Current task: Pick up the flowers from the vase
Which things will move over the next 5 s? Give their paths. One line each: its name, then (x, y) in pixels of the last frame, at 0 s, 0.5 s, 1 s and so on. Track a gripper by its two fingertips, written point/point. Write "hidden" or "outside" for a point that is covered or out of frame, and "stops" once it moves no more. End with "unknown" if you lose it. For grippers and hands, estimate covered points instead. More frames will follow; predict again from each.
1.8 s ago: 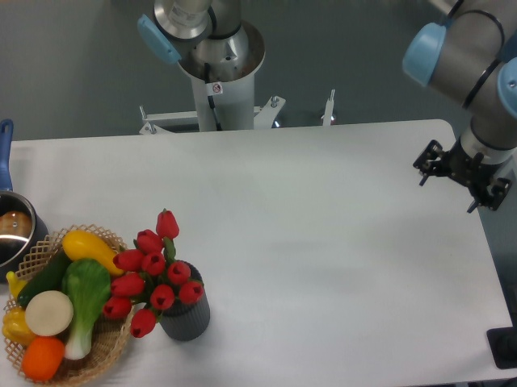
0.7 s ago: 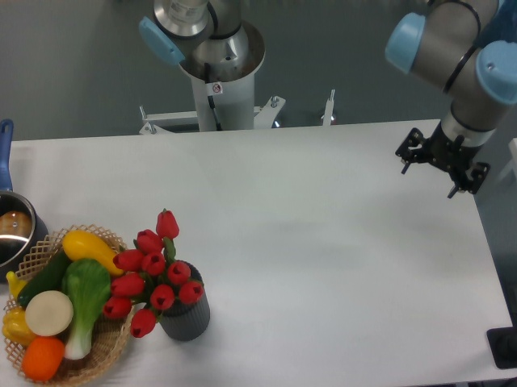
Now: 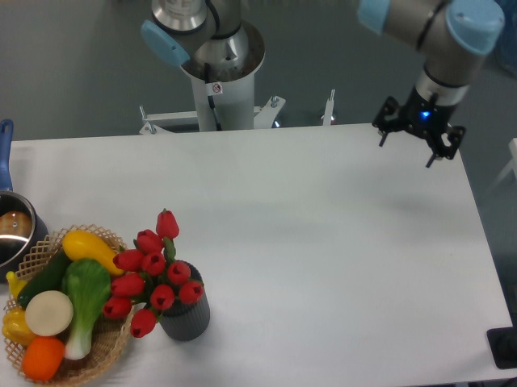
gripper: (425, 164)/(382, 145) (372, 171)/(331, 150) (319, 190)/(280, 165) (273, 221)/(236, 191) (250, 249)/(213, 214) (244, 270)/(208, 232) (223, 278)/(189, 237) (217, 288)/(184, 245) (209, 292)/(177, 248) (193, 296)/(163, 251) (184, 294)/(162, 259)

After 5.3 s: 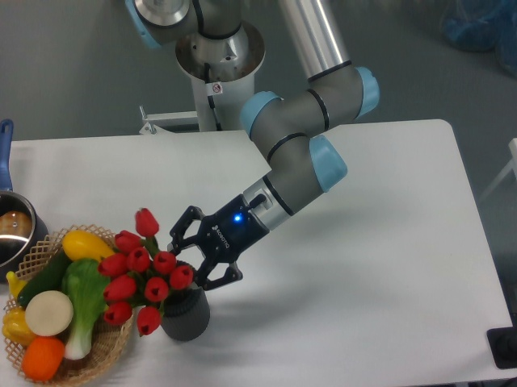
red tulip bouquet: (146, 275) (129, 277) (126, 281) (132, 277) (144, 264) (146, 262) (147, 261) (144, 261) (145, 262) (153, 253) (165, 237)
gripper: (178, 290)/(162, 264) (167, 285)/(159, 270) (163, 277)/(163, 276) (175, 283)/(168, 271) (204, 298)/(176, 254) (204, 299)/(177, 255) (169, 299)/(147, 253) (160, 295)/(142, 258) (153, 285)/(145, 269) (167, 274)/(164, 270) (170, 257)/(168, 253)

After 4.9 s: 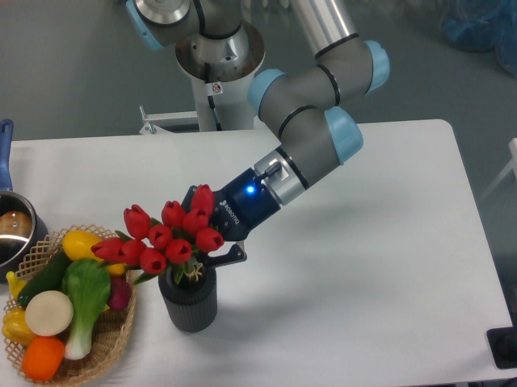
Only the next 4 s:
red tulip bouquet: (162, 241) (172, 224) (181, 215) (190, 206) (203, 199) (249, 194) (327, 194) (375, 197) (388, 201)
dark gray ribbed vase: (189, 293) (189, 293) (195, 290) (199, 286) stops
gripper: (169, 262)/(167, 258) (174, 247)/(171, 243) (181, 242)/(178, 238) (185, 234)/(182, 230) (193, 226)/(190, 222) (236, 214)/(232, 210) (337, 220)/(332, 218) (376, 213)/(376, 213) (406, 205)/(404, 204)

